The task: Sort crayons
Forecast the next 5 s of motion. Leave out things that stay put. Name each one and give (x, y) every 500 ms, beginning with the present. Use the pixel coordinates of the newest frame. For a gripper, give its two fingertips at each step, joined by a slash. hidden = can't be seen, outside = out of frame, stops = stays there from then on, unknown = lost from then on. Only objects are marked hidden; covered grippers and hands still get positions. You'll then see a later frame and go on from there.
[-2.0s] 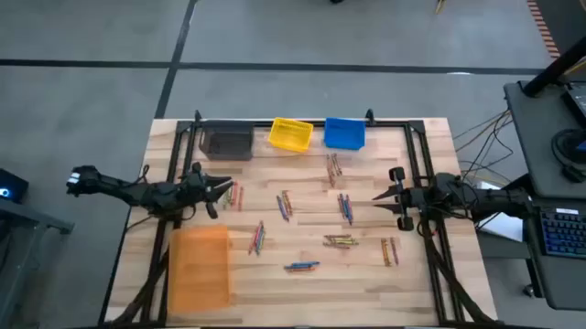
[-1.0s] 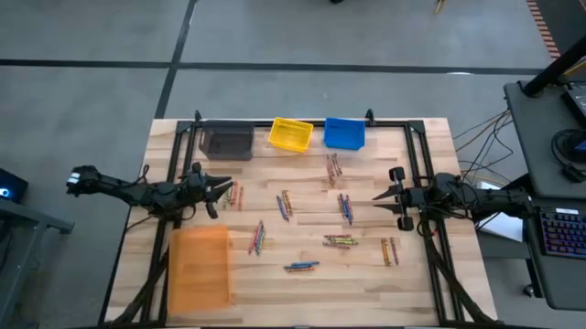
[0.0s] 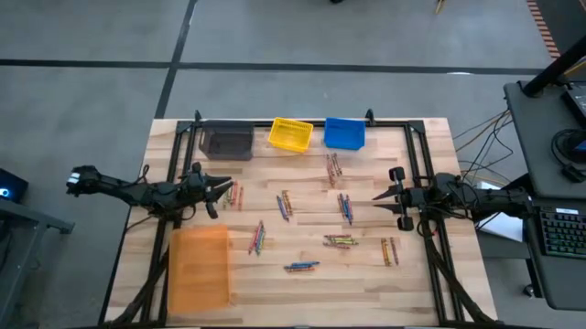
robot's left gripper: (232, 179)/(233, 183) (232, 179)/(233, 183) (232, 179)/(233, 183) (232, 179)/(233, 183) (223, 165)/(223, 168) (238, 177)/(238, 178) (234, 186)/(237, 188) (220, 196)/(222, 197) (218, 193)/(221, 194) (220, 192)/(223, 193) (222, 189)/(225, 190)
robot's right gripper: (370, 207)/(369, 203) (370, 207)/(369, 203) (370, 207)/(369, 203) (370, 207)/(370, 203) (369, 197)/(368, 194) (370, 179)/(369, 177) (365, 180)/(365, 178) (362, 185)/(362, 182) stops

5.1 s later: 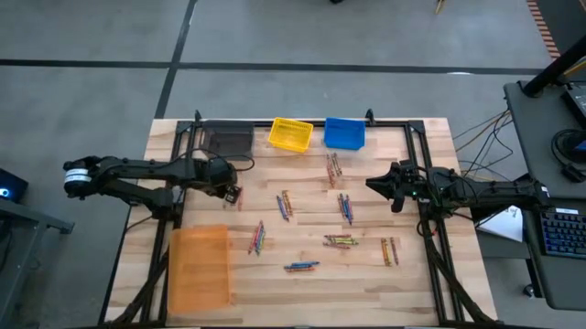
green crayon: (226, 195) (226, 195) (226, 195) (224, 194) (222, 192) (229, 182) (242, 167) hidden hidden hidden hidden
robot's left gripper: (223, 189)/(225, 190) (222, 188)/(228, 190) (221, 189)/(227, 191) (222, 190)/(225, 192) (225, 190)/(225, 190) (236, 178)/(236, 178) (268, 157)/(268, 157) (294, 145)/(294, 145) (295, 133)/(295, 133) (297, 133)/(297, 133) (294, 128)/(294, 128)

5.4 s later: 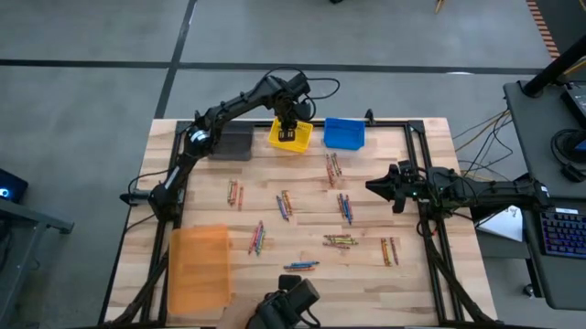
robot's right gripper: (362, 188)/(362, 186) (362, 182)/(362, 179) (359, 176)/(360, 173) (357, 175)/(358, 173) (356, 171)/(357, 168) (347, 170)/(348, 167) (340, 171)/(341, 168) stops

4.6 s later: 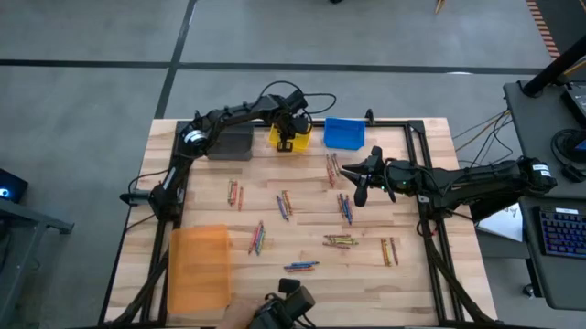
robot's left gripper: (292, 137)/(292, 137) (292, 138)/(292, 138) (294, 136)/(294, 136) (294, 135)/(294, 138) (297, 119)/(298, 122) (295, 111)/(296, 113) (285, 136)/(286, 138) (273, 162)/(274, 164) (273, 164)/(273, 167) (271, 156)/(272, 158) (271, 155)/(272, 157)
robot's right gripper: (340, 171)/(341, 168) (340, 171)/(341, 168) (340, 171)/(341, 168) (340, 171)/(341, 168) (340, 171)/(341, 168) (335, 172)/(336, 170) (331, 181)/(333, 178) (346, 202)/(348, 200) (371, 223)/(374, 221) (397, 245)/(400, 243) (396, 246)/(403, 242)

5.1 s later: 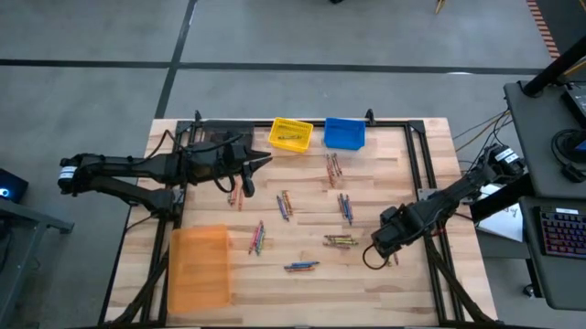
robot's left gripper: (271, 155)/(272, 157) (270, 153)/(271, 156) (271, 153)/(272, 155) (271, 152)/(272, 154) (271, 153)/(272, 156) (271, 153)/(272, 156) (272, 154)/(272, 156) (273, 154)/(274, 157) (265, 135)/(266, 138) (257, 113)/(259, 115) (255, 112)/(257, 114)
robot's right gripper: (396, 246)/(403, 241) (393, 247)/(401, 243) (391, 247)/(398, 243) (393, 245)/(396, 243) (395, 242)/(396, 242) (390, 223)/(390, 223) (355, 189)/(355, 189) (339, 142)/(339, 141) (341, 120)/(341, 120) (340, 125)/(340, 125) (343, 127)/(343, 126)

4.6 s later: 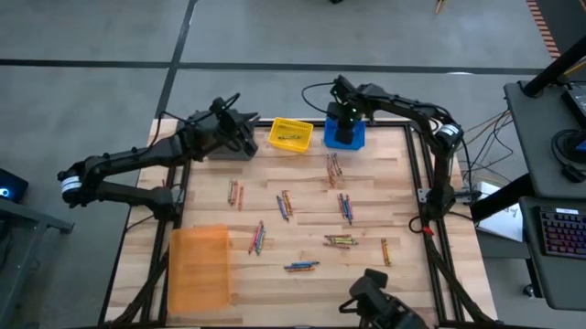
robot's right gripper: (340, 127)/(340, 127) (344, 128)/(344, 128) (340, 125)/(340, 125) (341, 127)/(341, 127) (340, 130)/(340, 129) (336, 127)/(336, 126) (338, 131)/(338, 131) (338, 131)/(338, 131) (338, 132)/(338, 131) (338, 133)/(339, 129) (336, 119)/(338, 115)

